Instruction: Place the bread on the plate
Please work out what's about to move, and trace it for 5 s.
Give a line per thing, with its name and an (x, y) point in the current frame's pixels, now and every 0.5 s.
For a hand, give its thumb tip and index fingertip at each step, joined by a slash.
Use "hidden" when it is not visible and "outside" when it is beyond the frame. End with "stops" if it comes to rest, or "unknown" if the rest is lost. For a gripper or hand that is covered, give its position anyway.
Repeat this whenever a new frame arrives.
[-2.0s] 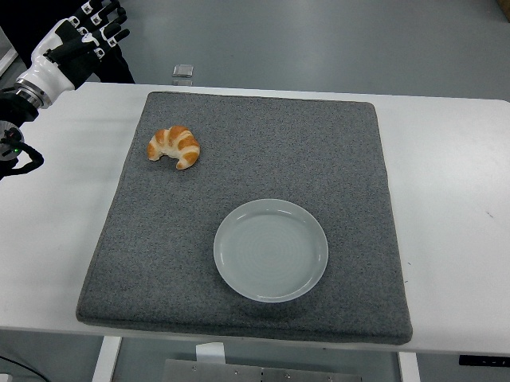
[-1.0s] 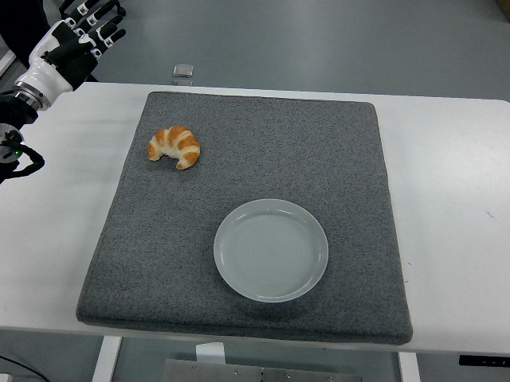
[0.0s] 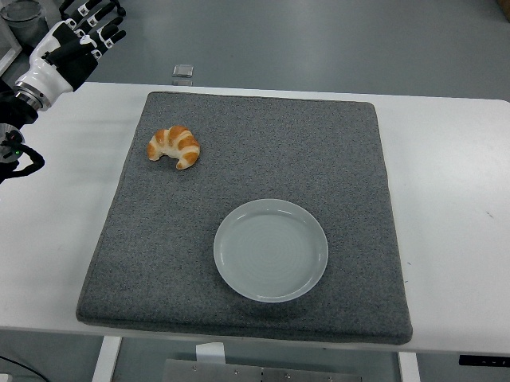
croissant bread: (175, 146) (175, 146) (175, 146) (175, 146) (175, 146) (175, 146) (175, 146) (175, 147) (178, 145) (164, 104) (148, 43)
black and white robot hand: (117, 27)/(100, 0) (133, 8)/(119, 0) (147, 64)/(161, 0) (141, 122)/(166, 66) (168, 150)/(188, 105) (176, 156)/(194, 114) (178, 160)/(194, 120) (178, 162)/(193, 131) (181, 159)/(195, 133) (167, 117)/(181, 91) (153, 58)/(166, 29)

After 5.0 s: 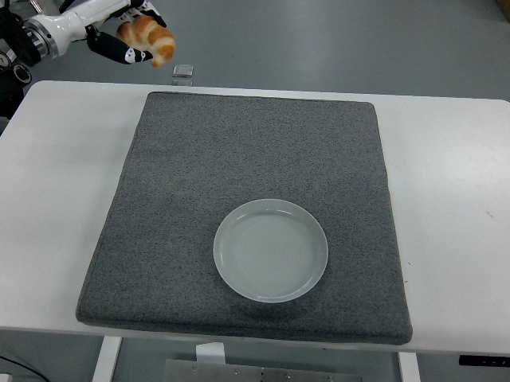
croissant bread: (147, 40) (149, 12) (147, 5) (181, 10) (260, 27) (328, 65) (316, 128) (282, 184) (272, 217) (271, 229) (272, 230)
black and white robot hand: (152, 56)/(166, 26) (154, 29)/(167, 1) (151, 22)/(165, 0) (185, 28)/(200, 0) (261, 45)/(283, 13) (325, 83)/(355, 54) (312, 144)/(346, 121) (277, 199)/(310, 180) (269, 230)/(299, 212) (268, 243)/(299, 220) (268, 246)/(304, 212)

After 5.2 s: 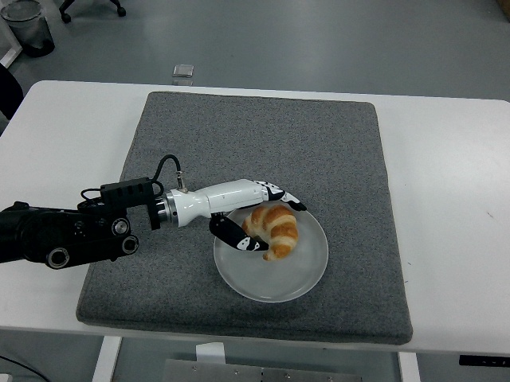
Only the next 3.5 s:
black and white robot hand: (269, 247)/(306, 209) (265, 237)/(309, 179) (257, 157)/(289, 83) (237, 67)/(249, 11) (198, 11)/(186, 0) (158, 0)/(135, 0) (142, 6)/(121, 0) (144, 15)/(123, 0)

